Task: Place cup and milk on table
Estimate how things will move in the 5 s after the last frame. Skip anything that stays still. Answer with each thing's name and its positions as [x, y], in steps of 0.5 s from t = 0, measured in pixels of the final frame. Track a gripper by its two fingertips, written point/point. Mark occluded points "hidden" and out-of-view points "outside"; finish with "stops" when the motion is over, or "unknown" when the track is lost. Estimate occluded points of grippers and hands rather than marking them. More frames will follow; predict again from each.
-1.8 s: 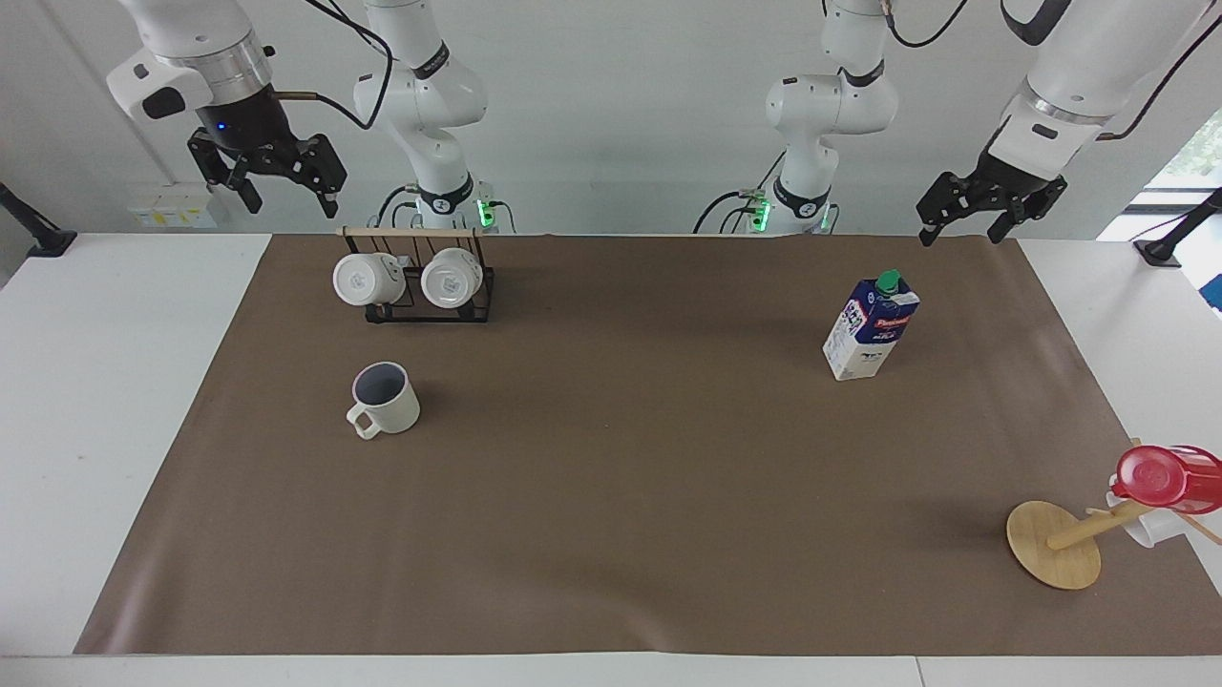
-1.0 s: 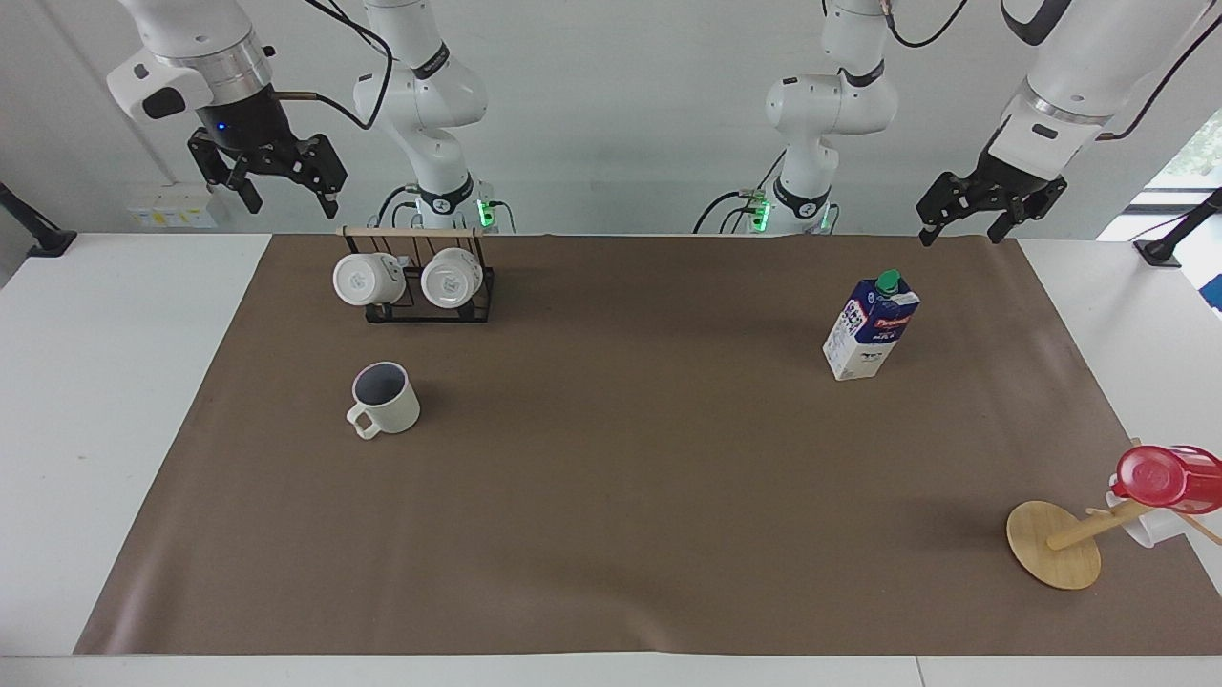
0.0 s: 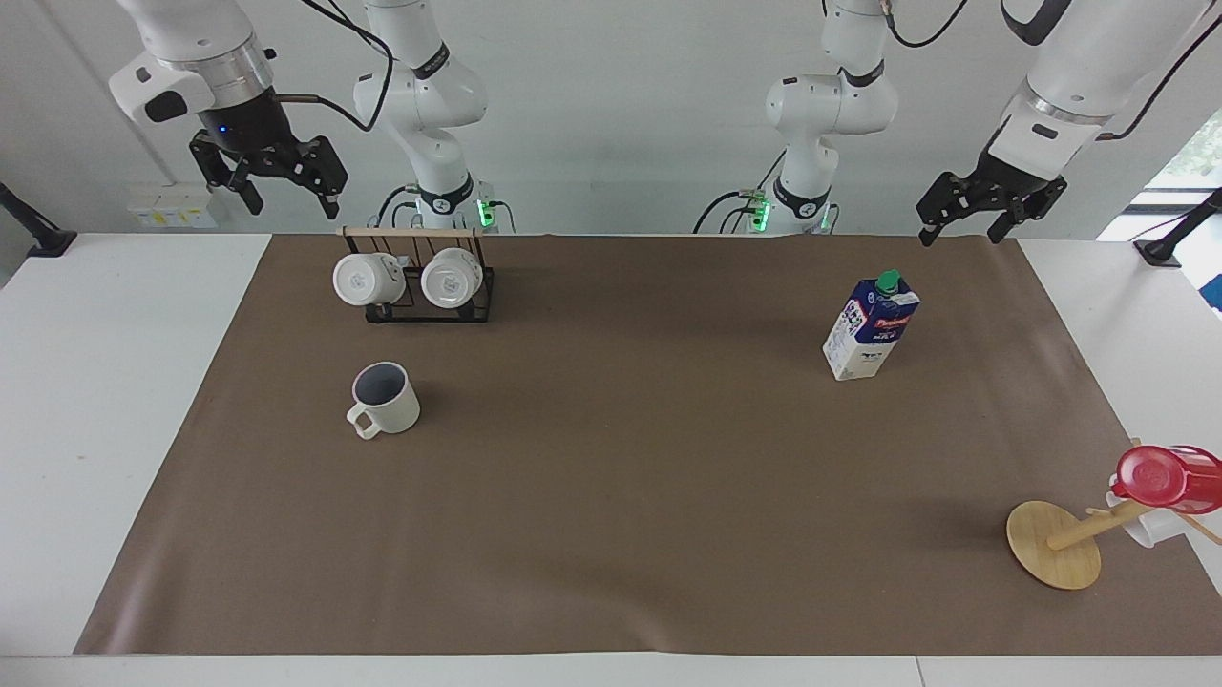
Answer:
robot's right gripper: [260, 210]/[331, 215] [262, 210]/[334, 215] [267, 214]/[338, 218] [313, 276]/[383, 276] [343, 344]/[405, 346] [365, 382]/[423, 385] [374, 389]/[429, 392] [376, 396]/[430, 399] [376, 397]/[428, 401] [396, 402]/[413, 403] [403, 403]/[406, 403]

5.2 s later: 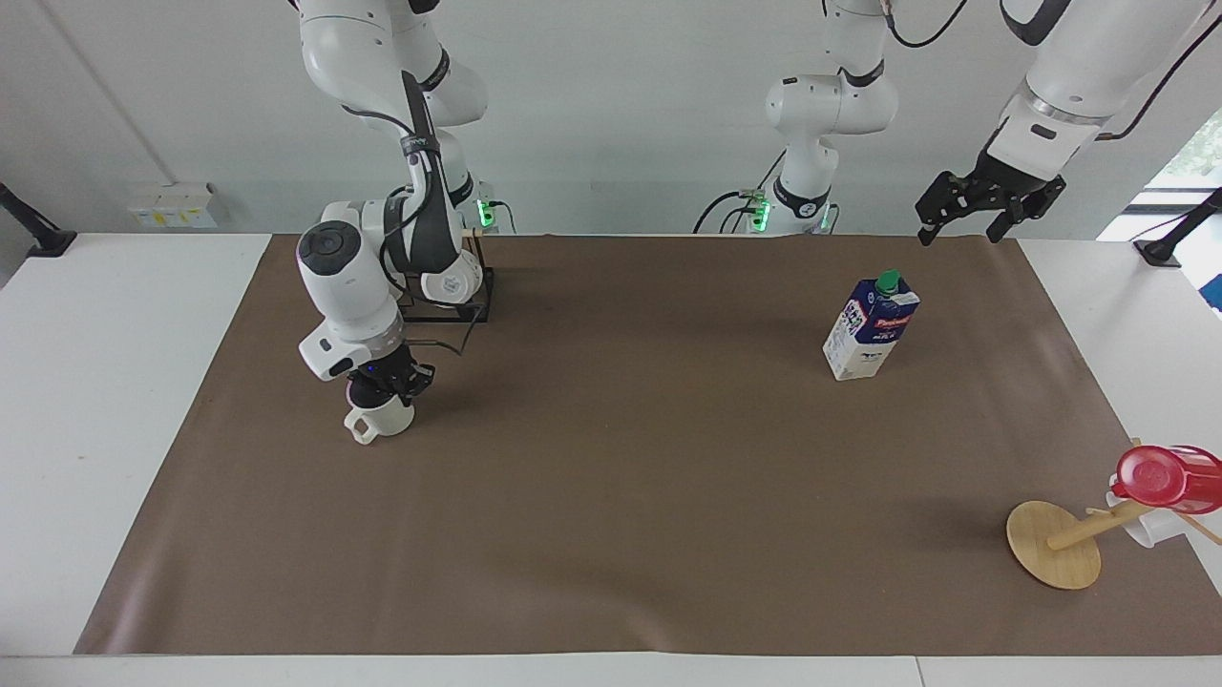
white mug with dark interior: [380, 405] [387, 400] [478, 378] [540, 365] [583, 365] [606, 366] stops
robot's left gripper: [929, 240]/[991, 236] [929, 240]/[992, 236] [929, 240]/[992, 236] [929, 240]/[992, 236] [930, 240]/[993, 236] [922, 239]/[985, 236] [902, 235]/[961, 233] [887, 251]/[943, 249] [877, 271]/[933, 269] [868, 278]/[922, 276] [864, 282]/[917, 281]
robot's right gripper: [402, 404]/[404, 404] [417, 399]/[420, 399] [500, 381]/[502, 382] [568, 362]/[571, 362] [621, 360]/[624, 361] [632, 369]/[635, 369] [626, 371]/[628, 371] [623, 372]/[625, 373] [604, 370]/[638, 377] [577, 348]/[631, 355] [497, 332]/[557, 338]

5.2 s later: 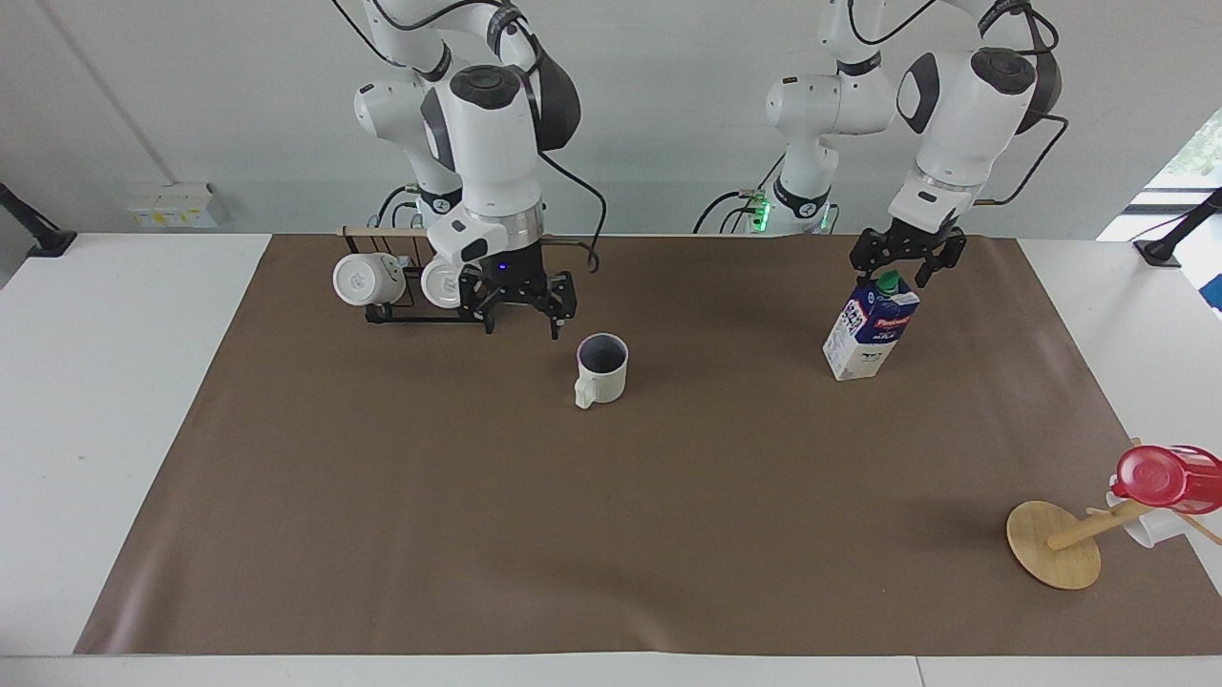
blue and white milk carton: [871, 326] [871, 326] [871, 326] [871, 326] [871, 326] [872, 325] [862, 320] [819, 319] [767, 335] [707, 349] [691, 353]
robot's left gripper: [862, 286]/[915, 285] [858, 295]/[911, 293] [858, 298]/[910, 297] [861, 301]/[905, 300] [864, 303]/[902, 301] [869, 303]/[899, 302] [868, 291]/[897, 289] [811, 294]/[840, 292] [723, 314]/[752, 312] [689, 325]/[718, 322] [682, 329]/[711, 326]
robot's right gripper: [463, 328]/[524, 333] [339, 295]/[405, 300] [272, 261]/[337, 272] [247, 199]/[315, 211] [255, 194]/[323, 204] stops

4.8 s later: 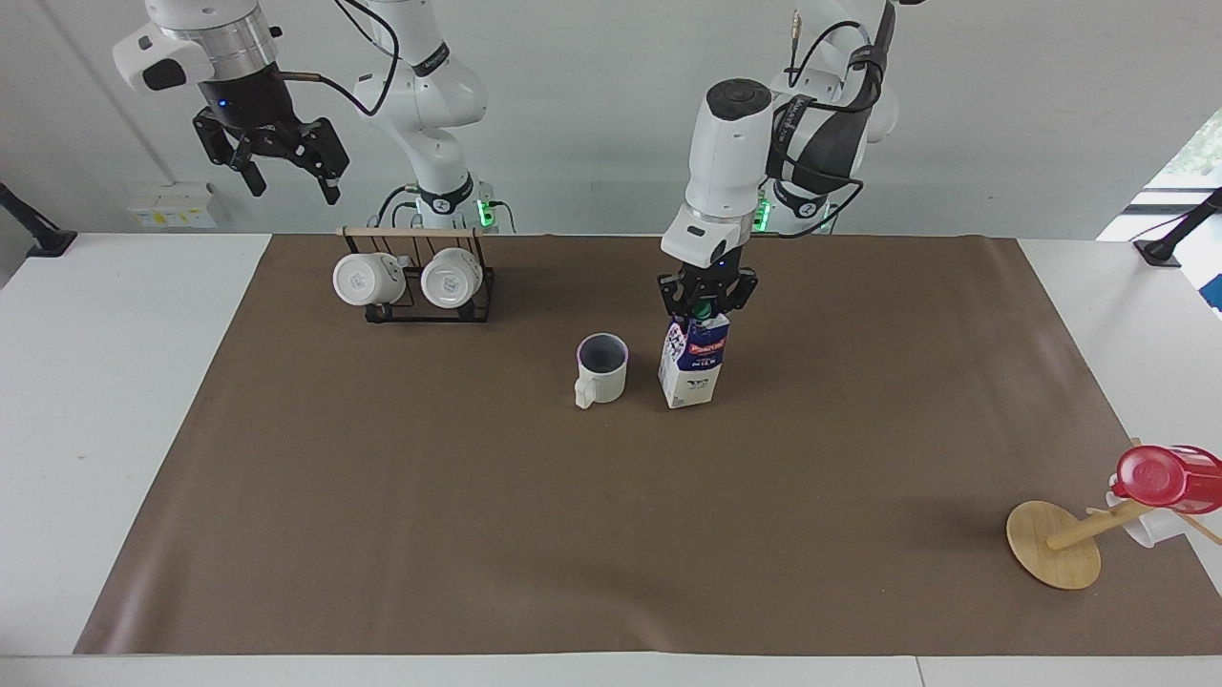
robot's left gripper: [686, 328]/[715, 325] [676, 332]/[704, 329] [672, 333]/[703, 329] [659, 329]/[710, 323] [663, 317]/[719, 310] [731, 295]/[792, 286] [807, 282]/[872, 273] [881, 250]/[949, 244] [902, 246]/[970, 241] stops

